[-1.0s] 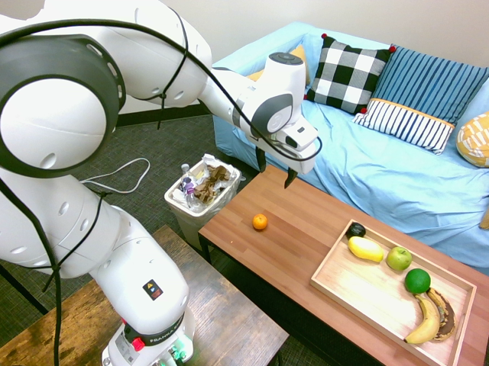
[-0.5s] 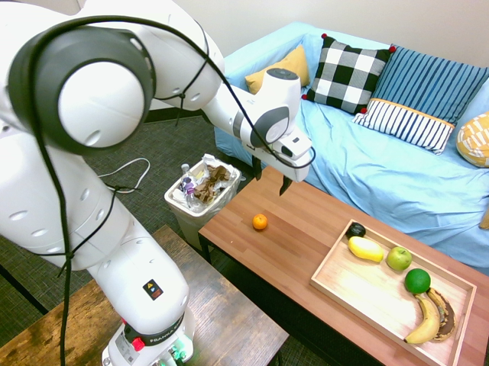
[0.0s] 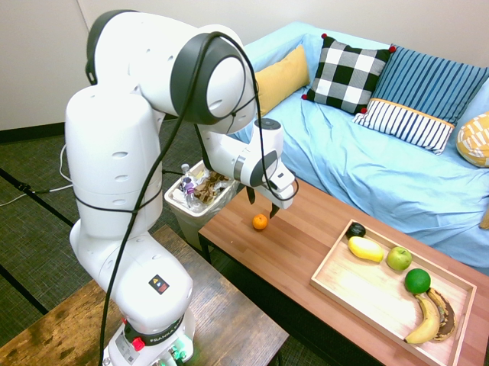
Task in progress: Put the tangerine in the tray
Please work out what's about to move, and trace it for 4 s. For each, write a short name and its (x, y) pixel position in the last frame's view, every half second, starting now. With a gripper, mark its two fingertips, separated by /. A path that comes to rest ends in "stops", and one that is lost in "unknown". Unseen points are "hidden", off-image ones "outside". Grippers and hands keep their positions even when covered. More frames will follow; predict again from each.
orange tangerine: (260, 222) (260, 222) (261, 222) (262, 221) (299, 227) (368, 238) (373, 275) (371, 284) (369, 285)
robot gripper: (252, 204)/(270, 218) (251, 214)/(268, 228) (254, 216)/(268, 228) (258, 217)/(268, 226) (296, 223)/(304, 233) (365, 233)/(374, 245) (372, 271)/(380, 284) (369, 280)/(376, 292) (367, 276)/(378, 294)

